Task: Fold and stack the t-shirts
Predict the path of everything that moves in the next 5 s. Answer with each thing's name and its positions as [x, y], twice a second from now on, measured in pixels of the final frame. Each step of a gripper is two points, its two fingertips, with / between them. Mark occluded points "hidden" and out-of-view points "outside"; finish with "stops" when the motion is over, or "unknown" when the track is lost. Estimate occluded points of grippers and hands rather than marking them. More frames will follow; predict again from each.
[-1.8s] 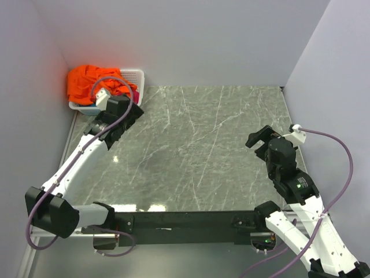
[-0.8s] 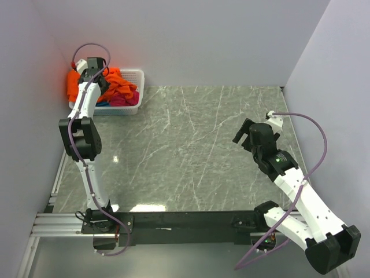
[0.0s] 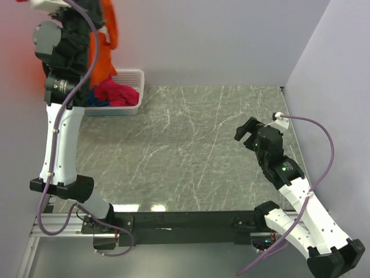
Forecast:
orange t-shirt: [92, 41] [145, 96] [191, 145] [192, 147] [192, 147] [192, 147] [192, 147] [194, 144] [207, 125] [208, 127] [205, 139]
robot's left gripper: outside outside [146, 97]/[159, 90] [148, 123]/[164, 114] [163, 137]/[175, 133] [167, 132]/[167, 132] [160, 127]/[160, 127] [156, 121]/[156, 121] [123, 79]/[123, 79] [98, 70]/[98, 70] [144, 43]/[145, 43]
robot's right gripper: [239, 128]/[256, 137] [243, 130]/[260, 139] [240, 138]/[258, 146] [234, 148]/[251, 156] [231, 152]/[245, 161] [228, 156]/[240, 163] [231, 162]/[244, 169] [235, 150]/[235, 150] [297, 95]/[297, 95] [353, 94]/[353, 94] [309, 81]/[309, 81]

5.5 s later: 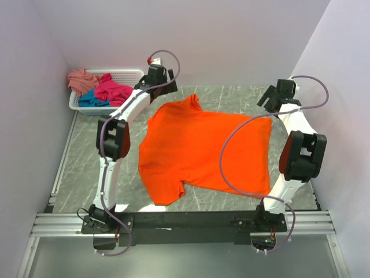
orange t-shirt: [201, 151] [201, 151] [201, 151] [201, 149] [201, 138] [202, 130] stops
robot's left gripper: [159, 91]/[176, 87] [152, 101]/[170, 94] [155, 137]/[172, 131] [158, 135]/[174, 129] [161, 112]/[176, 106] [159, 100]/[174, 94] [150, 144]/[168, 137] [156, 182]/[172, 178] [168, 178]/[168, 178] [150, 173]/[150, 173] [150, 174]/[150, 174]
robot's right gripper: [261, 104]/[275, 113] [262, 115]/[276, 126] [248, 150]/[260, 162] [244, 148]/[256, 158] [244, 122]/[255, 131] [256, 112]/[270, 123] [270, 136]/[284, 151] [269, 139]/[282, 154] [270, 140]/[283, 154] [267, 149]/[280, 163] [259, 163]/[269, 173]

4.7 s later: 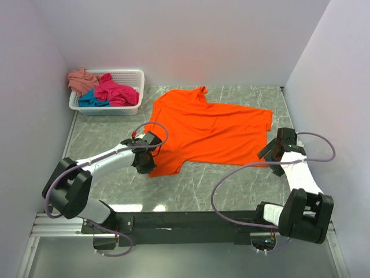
orange t-shirt: [202, 132] [202, 132] [202, 132] [202, 132] [203, 130] [204, 122] [196, 124] [199, 152] [204, 156] [205, 148] [193, 129]
robot's left gripper: [149, 172]/[149, 172] [151, 175]/[152, 175] [153, 169]/[153, 169] [154, 164]/[154, 164] [154, 165]/[154, 165] [151, 114]/[151, 114] [95, 66]/[95, 66] [102, 50]/[102, 50] [166, 87]/[166, 87] [170, 89]/[170, 89] [132, 72]/[132, 72]
robot's right gripper: [261, 159]/[273, 171] [258, 163]/[266, 172] [260, 164]/[261, 164] [262, 163]/[266, 167] [261, 163]/[261, 163] [281, 126]/[281, 126] [330, 109]/[330, 109] [321, 115]/[321, 115] [278, 129]/[278, 129] [276, 118]/[276, 118] [296, 111]/[296, 111]

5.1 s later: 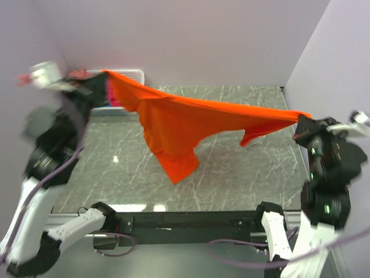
orange t-shirt: [188, 122] [184, 144] [199, 158] [203, 154] [206, 149] [206, 151] [206, 155] [206, 156] [206, 157] [205, 156] [203, 149]
robot's left gripper: [107, 70]/[107, 70] [59, 76]/[59, 76] [150, 69]/[150, 69] [171, 99]/[171, 99] [170, 99]/[170, 99] [161, 100]/[161, 100] [160, 122]/[160, 122] [154, 138]/[155, 138] [144, 137]/[162, 128] [161, 120]/[177, 113] [156, 116]/[171, 109]
robot's right gripper: [302, 113]/[302, 113] [326, 135]/[326, 135] [287, 122]/[287, 122] [270, 126]/[270, 126] [270, 124]/[270, 124] [273, 126]/[273, 126] [272, 127]/[272, 127] [272, 136]/[272, 136] [261, 141]/[273, 151] [256, 138]/[268, 147] [253, 135]/[264, 144]

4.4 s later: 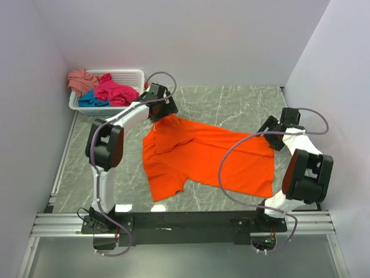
orange t-shirt: [206, 157] [203, 150] [201, 143] stops
robot's left gripper: [160, 119]/[176, 112] [157, 117]/[172, 110] [156, 108]/[170, 100] [152, 108]/[166, 100] [146, 128]/[163, 118] [136, 172]/[152, 161] [139, 185]/[155, 174] [145, 181]/[160, 171] [159, 182]/[162, 181] [156, 181]/[156, 181] [155, 181]/[155, 181]
robot's right gripper: [257, 136]/[269, 145] [254, 137]/[265, 146] [249, 121]/[260, 130] [256, 112]/[267, 121] [259, 129]/[272, 141] [258, 142]/[270, 156] [256, 147]/[267, 162] [258, 151]/[269, 166] [258, 155]/[270, 170] [256, 165]/[266, 180] [257, 168]/[264, 181]

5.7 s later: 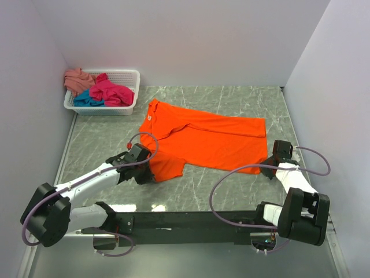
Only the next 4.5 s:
orange t-shirt: [200, 141] [200, 143] [201, 141] [201, 136] [201, 134] [201, 133] [201, 132] [202, 131] [203, 132] [206, 141]
robot's left gripper: [155, 180]/[155, 180] [152, 175]/[153, 175] [159, 148]/[160, 148] [165, 125]/[165, 125] [170, 112]/[171, 112] [169, 105]/[169, 105] [175, 104]/[176, 104] [166, 106]/[182, 104] [164, 123]/[180, 119] [183, 108]/[197, 103]
robot's right gripper: [262, 170]/[262, 170] [261, 173]/[261, 173] [261, 168]/[261, 168] [263, 154]/[263, 154] [263, 149]/[263, 149] [265, 149]/[265, 149] [265, 144]/[266, 145] [260, 132]/[272, 142] [237, 126]/[249, 133] [222, 163]/[235, 170]

